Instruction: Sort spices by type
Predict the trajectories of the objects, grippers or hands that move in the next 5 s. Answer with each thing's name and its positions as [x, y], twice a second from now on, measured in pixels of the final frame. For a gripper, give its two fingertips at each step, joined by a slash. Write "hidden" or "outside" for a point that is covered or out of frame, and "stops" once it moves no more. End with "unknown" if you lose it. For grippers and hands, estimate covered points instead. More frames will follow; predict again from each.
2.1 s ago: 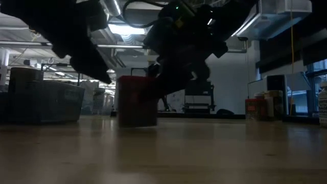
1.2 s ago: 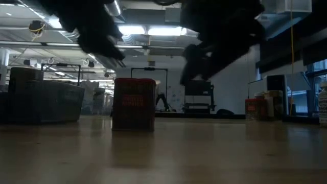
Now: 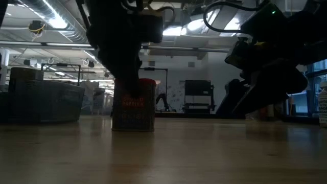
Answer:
red smoked paprika tin: [134, 104] [131, 86] [98, 27] hidden hidden hidden hidden hidden hidden hidden hidden
robot's left gripper: [140, 98]/[139, 98] [133, 81]/[134, 77] [85, 20]/outside outside outside outside outside outside outside [105, 31]/[108, 18] [145, 68]/[146, 65]
robot's right gripper: [233, 116]/[218, 116] [231, 116]/[217, 115] [230, 115]/[216, 114] [229, 114]/[216, 114] [226, 110]/[213, 111] [225, 110]/[213, 110] [223, 109]/[212, 110] [224, 110]/[212, 110] [224, 110]/[213, 110] [225, 111]/[212, 110] [229, 89]/[224, 90]

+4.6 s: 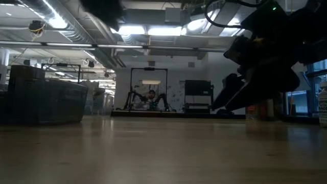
red smoked paprika tin: [256, 109] [256, 109] [256, 109] [256, 109] [256, 109] [256, 109] [256, 109] [245, 109] [235, 109] [224, 108] [218, 108]
robot's left gripper: [123, 32]/[126, 21] [148, 69]/[151, 65] [146, 71]/[151, 65] [144, 76]/[150, 75] [144, 76]/[149, 76] stops
robot's right gripper: [226, 109]/[213, 108] [228, 83]/[225, 84] [222, 72]/[230, 71] [239, 83]/[246, 77] [252, 91]/[253, 90] [255, 94]/[255, 94] [256, 99]/[256, 99] [247, 99]/[248, 99] [231, 98]/[231, 98] [218, 95]/[218, 95] [215, 70]/[215, 70]

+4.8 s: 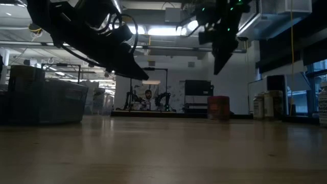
red smoked paprika tin: [218, 108] [218, 108] [218, 108] [218, 108] [218, 108] [213, 104] [204, 98] [194, 93] [191, 90] [180, 75] [179, 73]
robot's left gripper: [143, 78]/[148, 79] [143, 78]/[148, 78] [145, 78]/[149, 78] [145, 78]/[149, 78] [145, 77]/[150, 76] [145, 77]/[150, 76] [147, 77]/[151, 74] [161, 61]/[163, 52] [177, 68]/[183, 64] [177, 68]/[183, 64] [181, 63]/[185, 59]
robot's right gripper: [216, 74]/[216, 74] [218, 78]/[218, 78] [216, 80]/[225, 80] [220, 89]/[229, 88] [216, 100]/[227, 99] [215, 104]/[222, 103] [208, 102]/[211, 103] [198, 85]/[195, 88] [197, 84]/[194, 87] [187, 69]/[184, 73] [185, 65]/[182, 70]

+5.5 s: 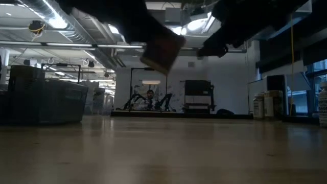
red smoked paprika tin: [162, 51] [123, 6] [18, 1] hidden hidden hidden hidden hidden hidden hidden hidden
robot's left gripper: [165, 40]/[167, 34] outside outside outside outside outside outside outside outside outside [38, 30]/[21, 13]
robot's right gripper: [204, 47]/[198, 56] [203, 70]/[200, 77] [194, 82]/[193, 89] [189, 111]/[193, 115] [187, 112]/[192, 117] [186, 110]/[191, 115] [183, 107]/[188, 113] [183, 107]/[188, 113] [183, 106]/[188, 113] [183, 107]/[188, 112] [186, 80]/[189, 85]

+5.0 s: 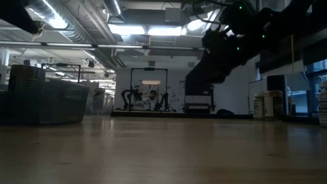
small white-capped spice bottle: [259, 106] [259, 106] [259, 106] [259, 106] [259, 106] [259, 106] [257, 106] [255, 106] [254, 106] [243, 104] [212, 94]
robot's left gripper: [38, 30]/[21, 13] [90, 55]/[90, 50] [107, 63]/[110, 63] [104, 77]/[106, 81] [107, 77]/[109, 80] stops
robot's right gripper: [186, 80]/[189, 85] [196, 86]/[200, 87] [218, 71]/[224, 68] [244, 81]/[252, 78] [250, 92]/[258, 88] [255, 98]/[262, 93] [253, 99]/[260, 96] [250, 100]/[258, 99] [249, 105]/[258, 104] [244, 104]/[249, 103] [208, 90]/[211, 91]

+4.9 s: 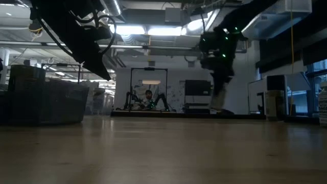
small white-capped spice bottle: [219, 97] [185, 84] [180, 95] [174, 104] stops
robot's left gripper: [108, 77]/[110, 80] [108, 76]/[110, 79] [108, 76]/[110, 79] [108, 76]/[110, 79] [111, 75]/[113, 77] [131, 54]/[134, 55] [148, 62]/[153, 61] [172, 76]/[176, 76] [175, 88]/[179, 88] [175, 86]/[180, 86] [173, 93]/[178, 93]
robot's right gripper: [216, 94]/[219, 94] [184, 81]/[186, 81] [173, 90]/[176, 91] [171, 99]/[175, 99] [183, 83]/[185, 85] [194, 89]/[196, 89] [196, 105]/[200, 103] [193, 105]/[197, 103] stops

